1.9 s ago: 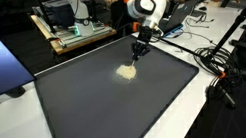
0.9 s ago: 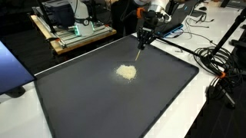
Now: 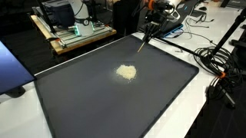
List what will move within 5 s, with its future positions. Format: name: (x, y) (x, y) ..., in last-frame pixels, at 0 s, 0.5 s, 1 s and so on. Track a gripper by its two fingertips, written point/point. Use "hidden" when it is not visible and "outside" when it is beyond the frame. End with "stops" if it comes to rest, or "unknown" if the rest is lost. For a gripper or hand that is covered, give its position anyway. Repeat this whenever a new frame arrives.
thin wooden stick: (142, 46) (144, 52) (145, 55) (146, 56) (147, 55) (147, 54) (140, 57) (132, 59) (130, 59) (128, 62) (129, 66)
gripper: (146, 42)/(145, 42) (148, 49)/(147, 48) (148, 53)/(147, 52) (152, 53)/(151, 53) (154, 54)/(153, 53) (150, 51)/(149, 50) (140, 55)/(140, 54) (130, 57)/(131, 55) (128, 57)/(128, 55) (125, 60)/(126, 58) (125, 65)/(126, 63)

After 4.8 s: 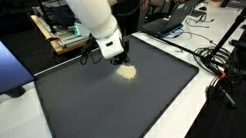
thin wooden stick: (128, 64) (131, 69) (130, 73) (129, 77) (127, 79) (124, 76) (120, 64) (120, 55) (121, 48) stops
gripper: (124, 62)/(126, 61) (125, 68)/(127, 66) (126, 73)/(127, 71) (126, 78)/(127, 76) (122, 80)/(123, 78) (118, 75)/(119, 73) (114, 63)/(116, 62) (115, 53)/(116, 52) (117, 44)/(119, 43) (115, 46)/(117, 45) (111, 47)/(113, 46)

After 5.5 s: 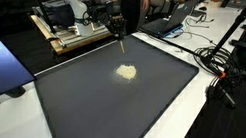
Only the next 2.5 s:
thin wooden stick: (122, 46) (125, 44) (128, 44) (132, 43) (136, 40) (135, 36)
gripper: (120, 41)/(122, 40) (125, 38)/(126, 38) (128, 37)/(129, 37) (133, 39)/(133, 39) (137, 34)/(138, 34) (136, 29)/(137, 29)

